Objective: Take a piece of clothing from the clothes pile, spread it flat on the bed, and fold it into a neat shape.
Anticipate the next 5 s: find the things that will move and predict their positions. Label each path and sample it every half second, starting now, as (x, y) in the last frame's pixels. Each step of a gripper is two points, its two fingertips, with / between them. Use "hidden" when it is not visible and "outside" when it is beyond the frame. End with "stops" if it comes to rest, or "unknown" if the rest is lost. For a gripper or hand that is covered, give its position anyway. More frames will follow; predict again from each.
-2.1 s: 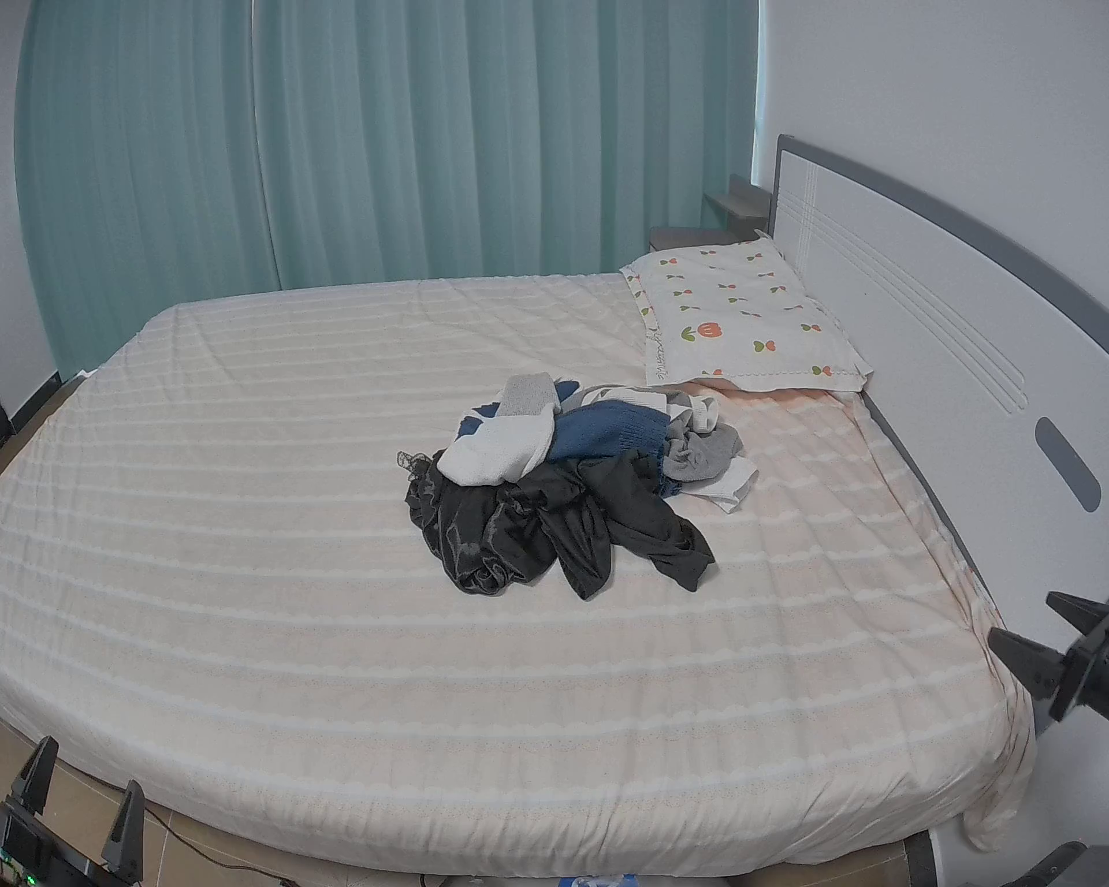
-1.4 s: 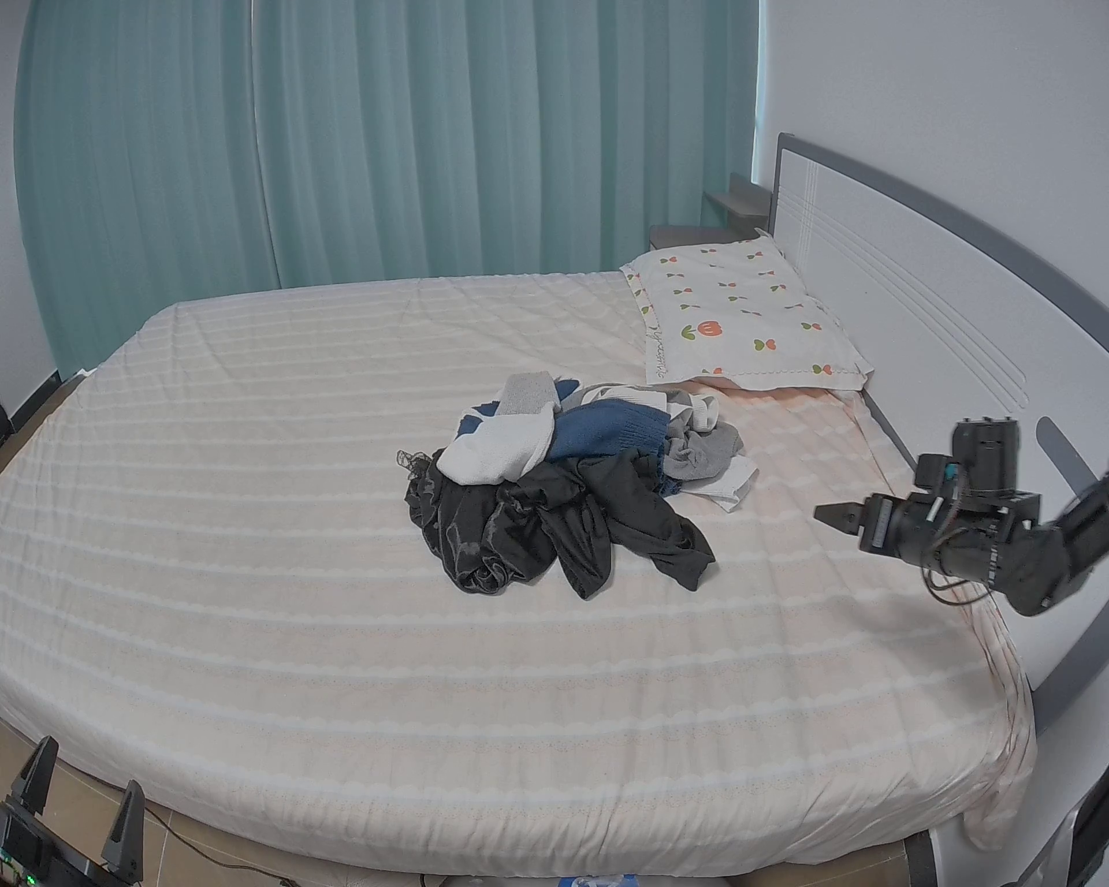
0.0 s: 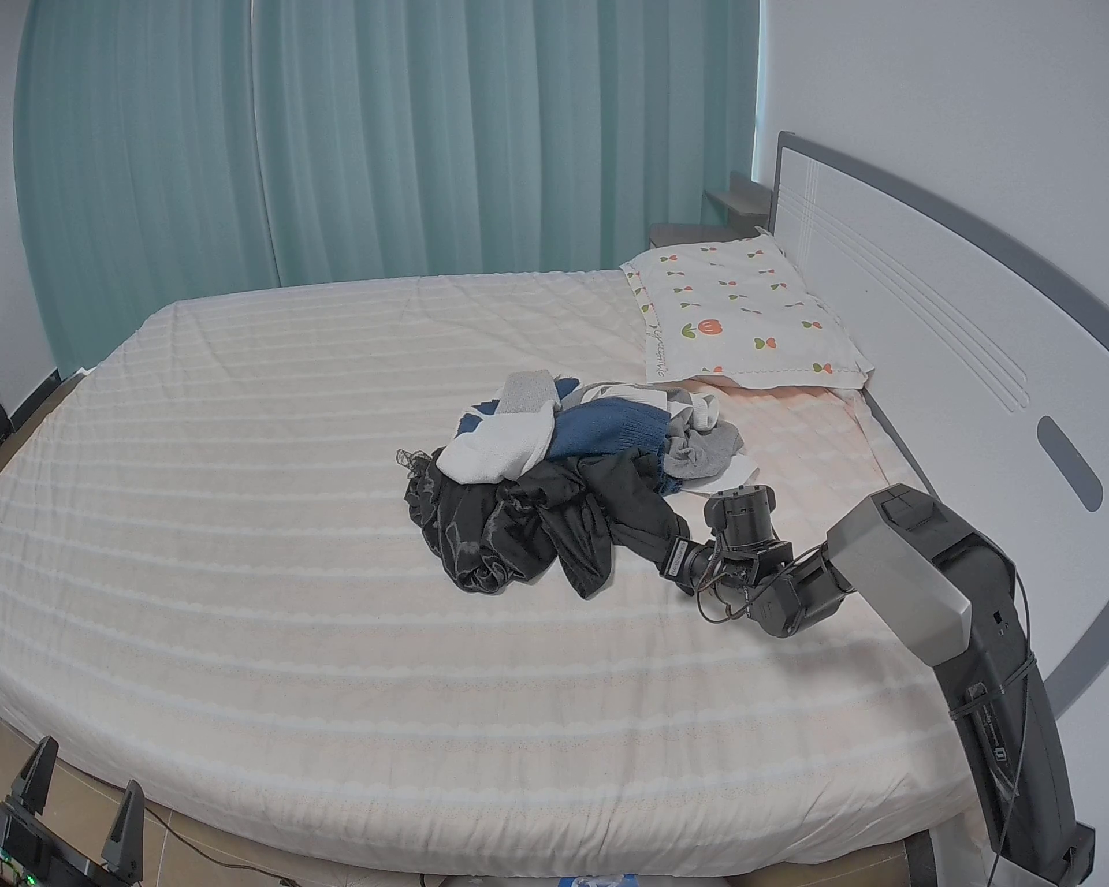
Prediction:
black T-shirt: (600, 518) (610, 527) (665, 570) (677, 581) (680, 587) (679, 587) (679, 587) (679, 587) (679, 587) (679, 588) (671, 577)
robot's left gripper: (54, 740)/(134, 783) (54, 740)/(134, 783) (54, 739)/(136, 785) (2, 677)/(71, 724) (98, 603)/(181, 652) (299, 583)/(391, 595) (459, 544)/(545, 536) (529, 545)/(604, 523) (558, 567)/(626, 541) (584, 558)/(588, 556) (551, 550)/(555, 548)
robot's right gripper: (675, 552)/(679, 554) (706, 574)/(710, 576) (779, 628)/(782, 630) (814, 642)/(817, 645) (806, 654)/(808, 657) (804, 655)/(807, 657) (806, 653)/(808, 656) (805, 654)/(808, 656) (805, 656)/(807, 658) (805, 656)/(807, 659) (794, 587)/(797, 589)

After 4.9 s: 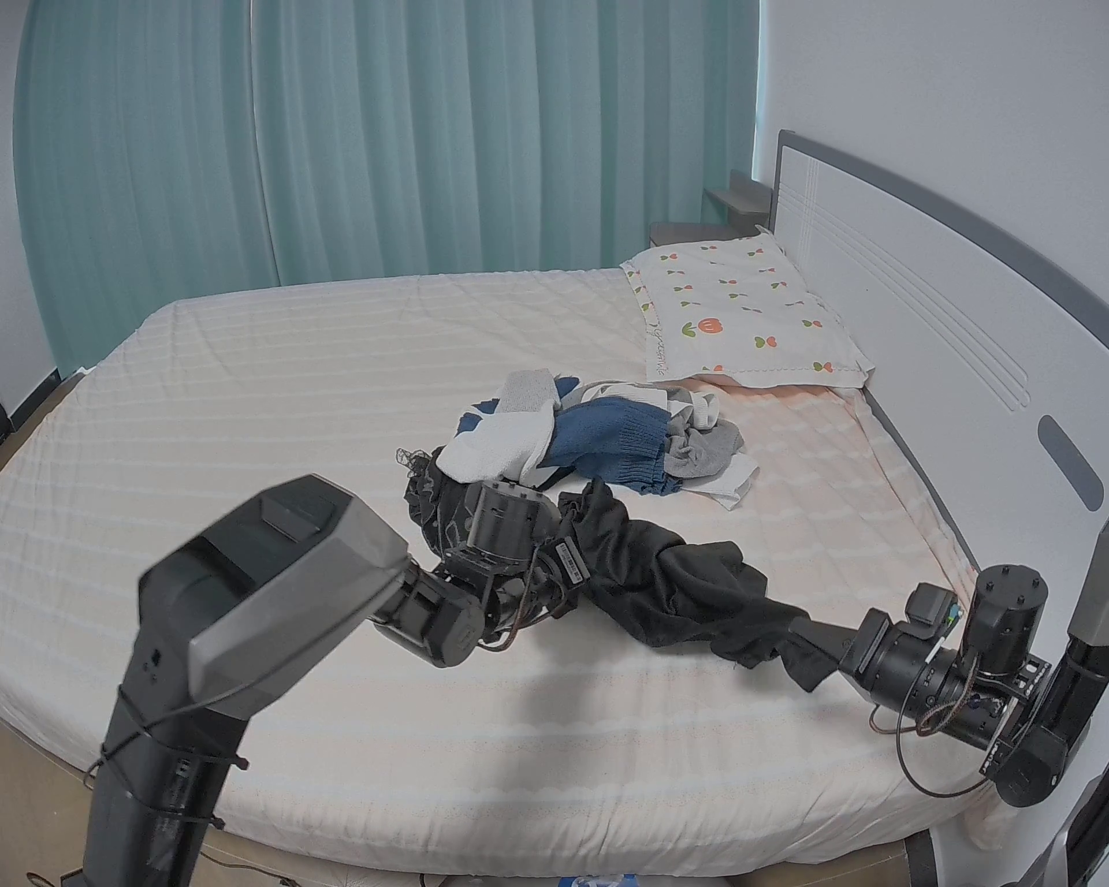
black T-shirt: (679, 589) (638, 528) (610, 558) (601, 568) (597, 572) (594, 574) (600, 578) (600, 586) (598, 594) (596, 600) (600, 629)
robot's left gripper: (560, 566)/(564, 564) (474, 451)/(478, 447) (421, 514)/(424, 509) (412, 547)/(414, 542) (397, 538)/(400, 533) (377, 524)/(380, 518) (354, 506)/(356, 500) (347, 506)/(349, 500) (340, 506)/(342, 501) (332, 499)/(335, 494) (356, 553)/(359, 548)
robot's right gripper: (798, 621)/(801, 623) (786, 418)/(788, 421) (761, 479)/(763, 481) (761, 491)/(763, 493) (768, 486)/(770, 488) (761, 471)/(764, 474) (766, 457)/(769, 459) (759, 457)/(761, 459) (752, 453)/(755, 455) (755, 447)/(758, 449) (777, 521)/(780, 523)

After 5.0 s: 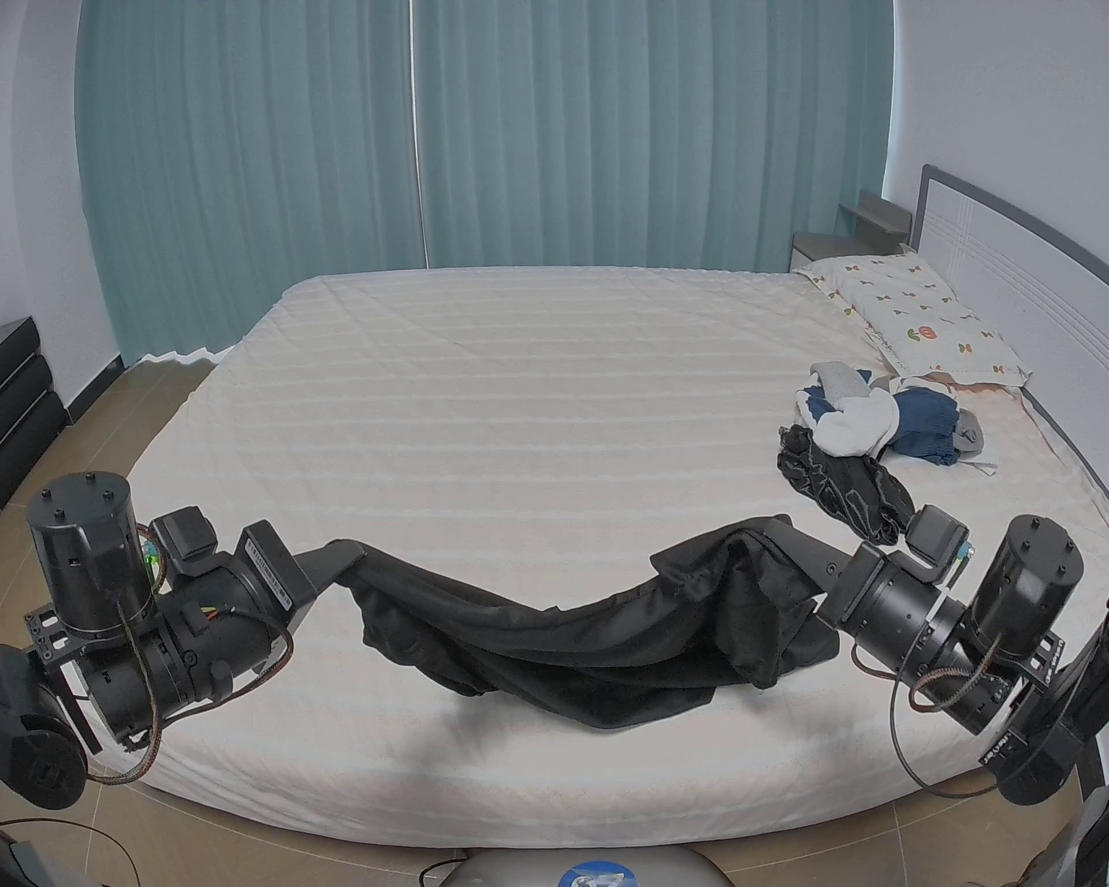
black T-shirt: (600, 629) (610, 587) (615, 476) (607, 533) (599, 590) (592, 639) (590, 659) (590, 667) (598, 655) (608, 637) (607, 639)
robot's left gripper: (356, 553)/(359, 548) (331, 494)/(334, 488) (284, 332)/(287, 324) (344, 349)/(347, 343) (403, 417)/(406, 413) (420, 472)/(444, 437) (393, 517)/(434, 462) (386, 580)/(418, 518) (375, 583)/(406, 518) (374, 593)/(405, 528) (372, 592)/(403, 527)
robot's right gripper: (777, 521)/(780, 523) (867, 439)/(868, 442) (952, 121)/(952, 128) (821, 198)/(824, 203) (768, 293)/(771, 296) (729, 373)/(756, 396) (745, 483)/(797, 512) (729, 534)/(779, 559) (748, 500)/(750, 502) (774, 437)/(778, 439) (755, 479)/(803, 505)

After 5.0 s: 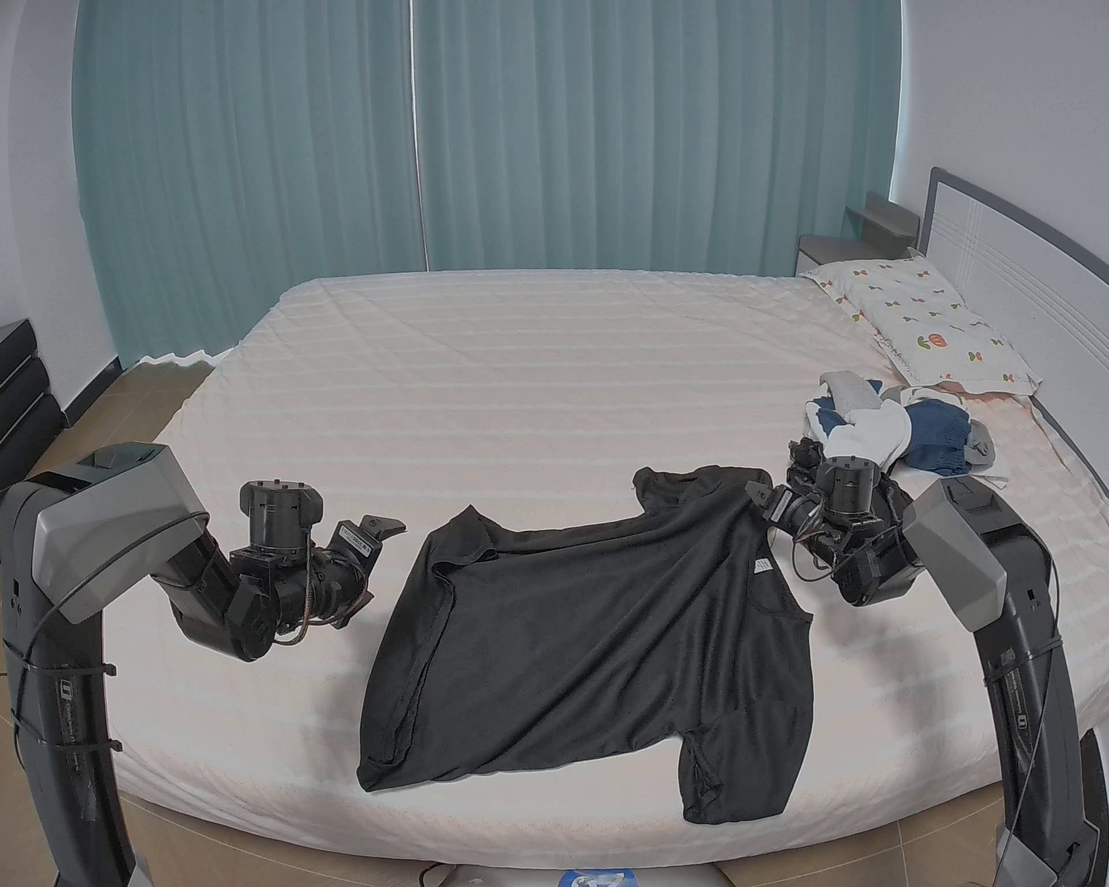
black T-shirt: (607, 639) (607, 636) (603, 606) stops
robot's left gripper: (372, 592)/(403, 527) (367, 611)/(401, 546) (362, 671)/(416, 624) (368, 698)/(441, 676) (357, 680)/(360, 679) (333, 680)/(337, 678) (362, 694)/(433, 669) (358, 705)/(420, 694) (331, 677)/(335, 676) (301, 697)/(304, 696) (293, 694)/(297, 692)
robot's right gripper: (755, 479)/(803, 505) (789, 552)/(838, 582) (824, 604)/(866, 643) (819, 621)/(862, 659) (809, 646)/(857, 679) (782, 668)/(832, 695) (777, 687)/(828, 712) (776, 689)/(827, 714) (766, 701)/(818, 723) (756, 703)/(808, 724) (759, 679)/(792, 695)

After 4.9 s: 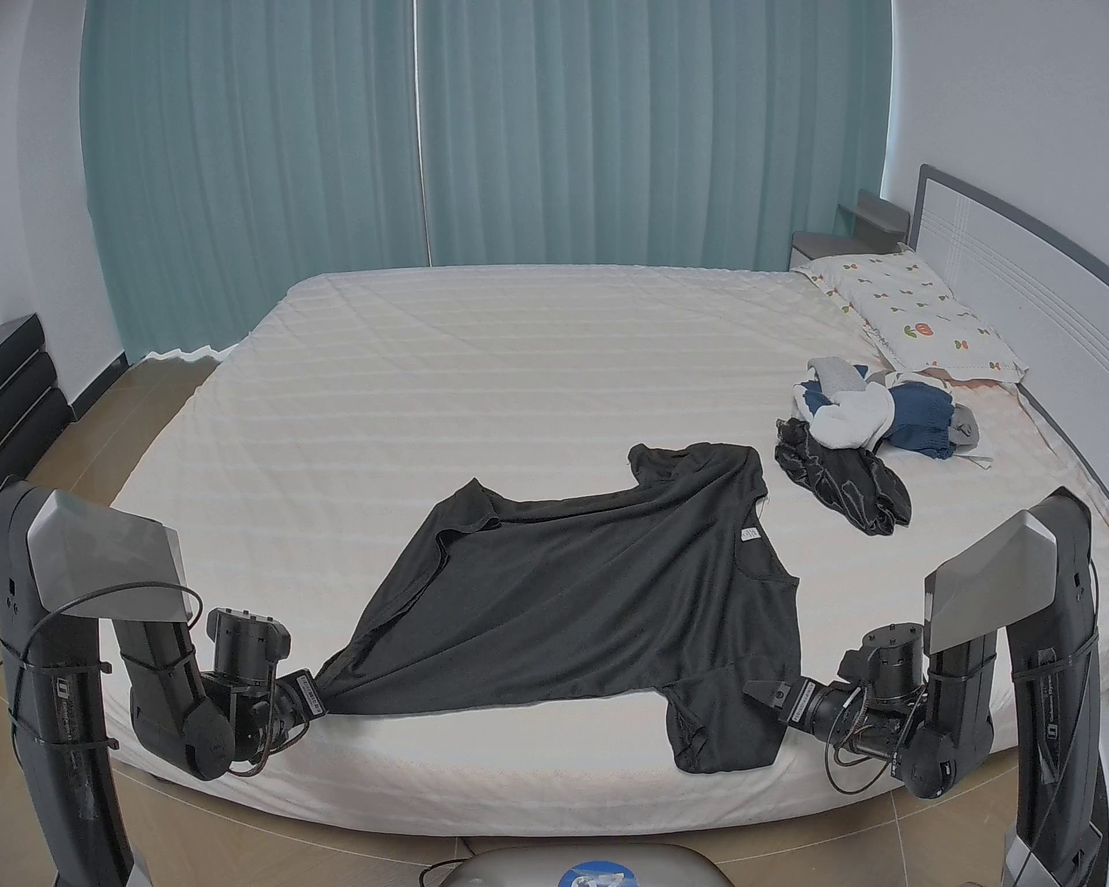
black T-shirt: (594, 605) (604, 611) (613, 616) (617, 617) (619, 618) (619, 637) (608, 649) (595, 668) stops
robot's left gripper: (294, 694)/(297, 692) (296, 697)/(299, 695) (302, 723)/(306, 722) (290, 721)/(353, 703) (310, 647)/(372, 609) (308, 662)/(370, 623) (316, 633)/(379, 592) (360, 602)/(423, 562) (410, 577)/(473, 540) (473, 586)/(532, 543) (417, 558)/(464, 511)
robot's right gripper: (749, 681)/(797, 703) (820, 689)/(823, 690) (870, 710)/(872, 710) (855, 697)/(895, 704) (841, 649)/(886, 675) (835, 651)/(879, 677) (830, 654)/(875, 680) (825, 660)/(871, 685) (823, 664)/(869, 689) (821, 669)/(868, 694) (818, 675)/(866, 699)

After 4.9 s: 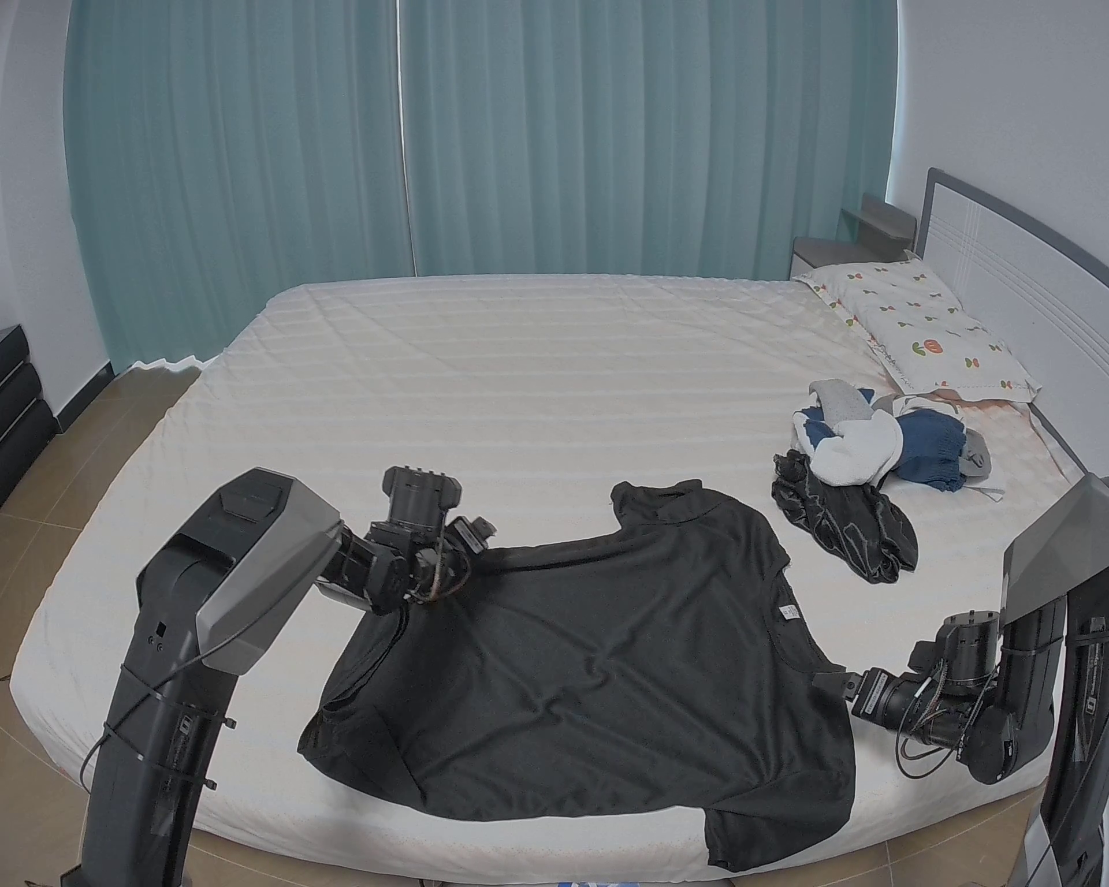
black T-shirt: (593, 672) (588, 670) (583, 668) (579, 666) (577, 665) (574, 664) (574, 663) (574, 651) (574, 641) stops
robot's left gripper: (437, 575)/(489, 531) (349, 518)/(386, 466) (343, 542)/(382, 494) (355, 542)/(373, 521) (339, 494)/(341, 491) (322, 495)/(330, 485) (306, 531)/(337, 479) (296, 594)/(329, 534) (316, 636)/(374, 599) (299, 651)/(370, 657) (308, 659)/(381, 671)

